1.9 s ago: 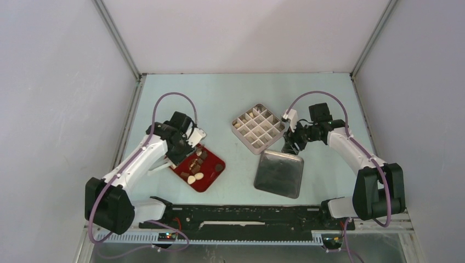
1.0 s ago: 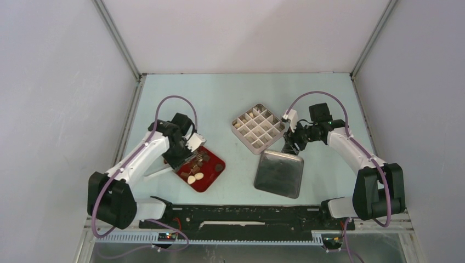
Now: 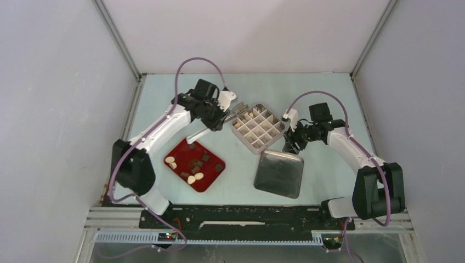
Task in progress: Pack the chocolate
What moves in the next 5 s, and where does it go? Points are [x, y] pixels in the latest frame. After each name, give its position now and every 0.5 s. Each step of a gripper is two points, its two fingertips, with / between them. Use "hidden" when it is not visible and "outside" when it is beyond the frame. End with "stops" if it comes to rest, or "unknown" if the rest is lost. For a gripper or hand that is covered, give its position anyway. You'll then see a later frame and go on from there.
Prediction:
metal tongs with white handle: [217, 123] [235, 116] [238, 116] [238, 116] [222, 118] [180, 154] [162, 163] [151, 167] [153, 165] [157, 164] [174, 153]
dark chocolate piece: [243, 108] [256, 101] [259, 103] [259, 108] stops
white oval chocolate: [173, 166] [173, 166] [173, 166] [173, 166] [173, 166] [173, 166] [173, 166] [174, 165] [176, 165] [182, 163] [204, 151]
robot's left gripper: [217, 124]/[221, 129] [234, 117]/[238, 121] [237, 118]/[241, 121] [237, 118]/[242, 122] [224, 118]/[227, 122] [177, 156]/[178, 160] [152, 173]/[155, 177] [143, 169]/[148, 175] [146, 170]/[151, 176] [149, 168]/[153, 172] [171, 156]/[174, 160]

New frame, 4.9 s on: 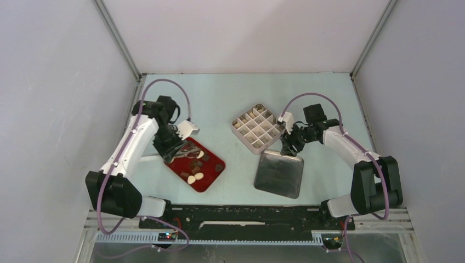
metal tongs with white handle: [170, 155] [201, 132] [211, 128] [214, 131] [215, 132] [211, 134] [188, 152] [169, 173] stops
white oval chocolate: [200, 154] [232, 128] [240, 123] [243, 126] [244, 130] stops
robot's left gripper: [166, 158]/[169, 162] [203, 131]/[206, 134] [213, 131]/[216, 134] [215, 134]/[218, 137] [213, 134]/[216, 138] [214, 135]/[217, 140] [182, 156]/[184, 161] [162, 172]/[165, 179] [160, 180]/[163, 187] [158, 174]/[162, 182] [161, 174]/[164, 182]

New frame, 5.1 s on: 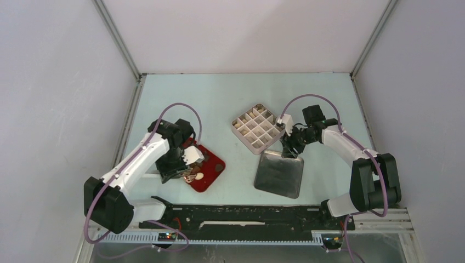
metal tongs with white handle: [168, 175] [170, 173] [173, 167] [189, 153] [207, 139] [221, 125] [228, 124] [229, 125] [228, 127] [226, 127] [219, 130]
white oval chocolate: [191, 177] [194, 174] [198, 167] [219, 150] [236, 132] [249, 115] [255, 115] [255, 117] [252, 120] [251, 124] [251, 125]
robot's left gripper: [161, 175]/[164, 182] [161, 175]/[164, 182] [166, 168]/[169, 174] [191, 154]/[194, 159] [206, 142]/[209, 147] [222, 125]/[225, 130] [227, 125]/[231, 129] [229, 126]/[233, 130] [227, 128]/[230, 133] [225, 128]/[229, 134] [221, 129]/[225, 134]

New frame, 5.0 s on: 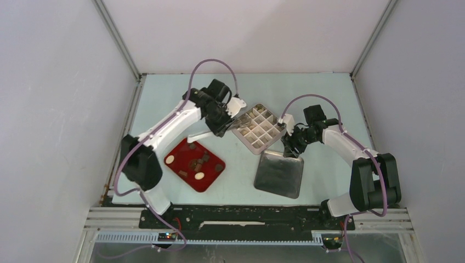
metal tongs with white handle: [219, 130] [185, 164] [177, 174] [175, 177] [182, 167] [202, 147] [229, 126] [235, 123] [235, 124] [234, 125] [211, 132]
white oval chocolate: [199, 176] [199, 176] [199, 176] [200, 175] [209, 164] [229, 142] [255, 117] [259, 114] [258, 116] stops
robot's left gripper: [219, 131]/[223, 136] [176, 166]/[179, 174] [169, 174]/[172, 182] [169, 175]/[172, 183] [174, 172]/[176, 179] [202, 144]/[204, 150] [232, 122]/[235, 126] [235, 125]/[238, 130] [233, 127]/[237, 131] [234, 127]/[238, 132] [208, 129]/[212, 134]

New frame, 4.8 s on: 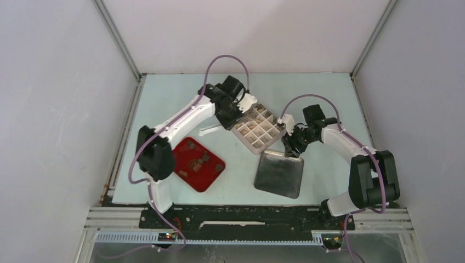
metal tongs with white handle: [229, 123] [181, 147] [164, 157] [153, 164] [155, 164] [168, 153] [207, 131] [234, 120] [245, 120] stops
white oval chocolate: hidden [169, 160] [169, 160] [169, 160] [172, 157] [189, 145] [232, 121] [259, 109] [268, 109] [266, 113] [266, 115]
robot's left gripper: [227, 124]/[231, 129] [168, 152]/[171, 158] [149, 165]/[155, 171] [147, 167]/[153, 172] [149, 168]/[151, 171] [165, 157]/[167, 159] [207, 135]/[209, 137] [241, 123]/[242, 125] [245, 122]/[247, 124] stops
robot's right gripper: [285, 155]/[289, 148] [282, 158]/[285, 150] [280, 160]/[283, 152] [281, 160]/[284, 152] [281, 160]/[284, 152] [281, 160]/[284, 152] [289, 151]/[294, 142] [297, 138]/[306, 129] stops

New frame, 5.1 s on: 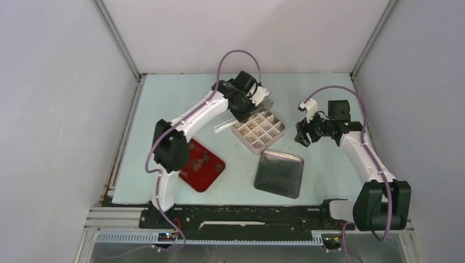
metal tongs with white handle: [243, 117] [192, 154] [170, 175] [169, 175] [170, 174] [170, 175] [181, 160] [209, 139] [219, 137] stops
brown square chocolate: [197, 167] [197, 167] [197, 167] [197, 167] [197, 167] [197, 167] [213, 153] [241, 132] [250, 133] [249, 135] [250, 137]
robot's left gripper: [242, 118]/[245, 122] [192, 155]/[194, 159] [167, 175]/[171, 181] [167, 175]/[171, 180] [166, 174]/[170, 180] [167, 176]/[170, 181] [179, 159]/[182, 164] [210, 138]/[212, 142] [219, 140]/[221, 144] stops
robot's right gripper: [295, 139]/[304, 130] [292, 142]/[300, 132] [288, 145]/[295, 135] [288, 146]/[296, 135] stops

